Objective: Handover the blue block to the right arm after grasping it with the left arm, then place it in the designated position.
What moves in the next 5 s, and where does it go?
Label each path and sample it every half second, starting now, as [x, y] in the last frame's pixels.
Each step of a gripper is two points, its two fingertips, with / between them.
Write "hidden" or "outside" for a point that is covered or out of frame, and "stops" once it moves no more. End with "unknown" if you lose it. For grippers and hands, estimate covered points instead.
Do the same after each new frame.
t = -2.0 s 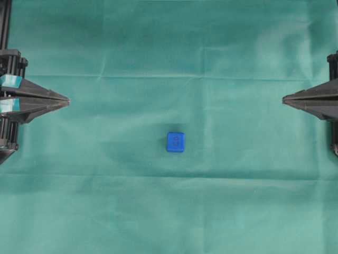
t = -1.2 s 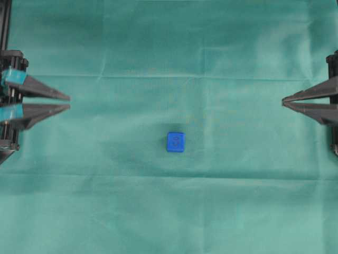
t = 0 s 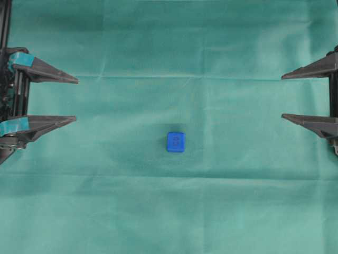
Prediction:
robot's left gripper: [80, 74]/[75, 124] [124, 74]/[121, 124] [184, 77]/[183, 128] [191, 84]/[190, 133] [185, 98]/[184, 143] [184, 101]/[182, 146] [184, 101]/[182, 146] [184, 101]/[182, 146] [186, 107]/[185, 150] [182, 122]/[183, 159] [181, 125]/[182, 160]
robot's right gripper: [290, 121]/[287, 72] [289, 121]/[286, 72] [288, 121]/[285, 72] [286, 122]/[284, 73] [287, 121]/[284, 72] [286, 121]/[284, 73] [285, 121]/[282, 73] [285, 122]/[282, 73] [285, 122]/[282, 73] [283, 122]/[280, 74] [282, 123]/[279, 75]

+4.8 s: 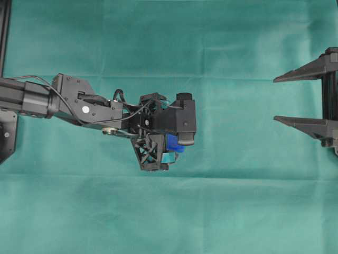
blue block: [175, 142] [175, 142] [175, 142] [175, 141] [175, 136] [173, 124] [171, 120] [171, 120] [171, 119] [171, 118] [164, 112]
robot's left gripper: [181, 124]/[182, 160] [182, 127]/[183, 161] [182, 136]/[183, 152] [180, 136]/[181, 151] [181, 126]/[182, 144] [182, 114]/[181, 136] [179, 111]/[178, 134] [179, 111]/[178, 133] [179, 111]/[178, 133] [181, 109]/[180, 132] [175, 100]/[173, 125]

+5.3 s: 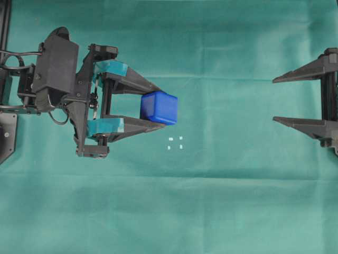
robot's right gripper: [281, 123]/[278, 75] [281, 123]/[279, 75] [282, 123]/[280, 73] [281, 125]/[285, 74] [276, 120]/[285, 84] [274, 120]/[283, 85] [274, 120]/[283, 86] [266, 121]/[273, 88] [219, 123]/[214, 90] [178, 125]/[167, 95] [158, 123]/[144, 93]

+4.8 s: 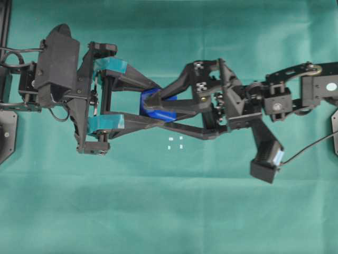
blue block: [158, 105] [157, 104] [157, 103] [157, 103] [157, 103] [166, 103] [182, 102] [185, 103] [189, 100] stops
robot's left gripper: [166, 94]/[164, 119] [165, 94]/[163, 119] [165, 92]/[163, 117] [163, 94]/[162, 118] [164, 82]/[161, 134] [152, 81]/[149, 133] [135, 79]/[131, 132] stops
robot's right gripper: [161, 124]/[148, 94] [158, 122]/[144, 93] [157, 117]/[147, 95] [157, 117]/[147, 95] [157, 118]/[147, 96] [165, 115]/[155, 94] [181, 116]/[172, 94] [184, 118]/[179, 81] [185, 117]/[183, 80] stops

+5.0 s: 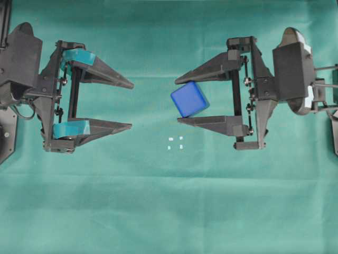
blue block: [190, 99] [190, 99] [190, 99] [192, 98] [203, 98] [207, 97] [201, 105] [188, 121] [178, 134] [172, 140] [169, 144]
robot's right gripper: [185, 116]/[184, 80] [185, 116]/[184, 80] [185, 116]/[184, 80] [187, 114]/[187, 80] [197, 110]/[202, 80] [199, 111]/[204, 81] [191, 118]/[196, 89] [179, 136]/[182, 110] [170, 148]/[172, 124] [164, 154]/[166, 130] [162, 157]/[164, 134]

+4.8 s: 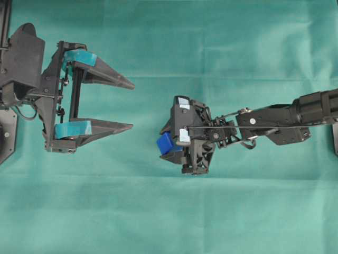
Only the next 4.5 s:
blue block: [169, 143] [168, 144] [168, 144] [176, 144] stops
robot's right gripper: [163, 156]/[165, 133] [162, 157]/[164, 134] [162, 157]/[164, 134] [161, 161]/[164, 130] [163, 159]/[166, 128] [167, 146]/[172, 110] [182, 128]/[188, 89] [201, 116]/[208, 73] [205, 114]/[212, 71] [214, 113]/[219, 68]

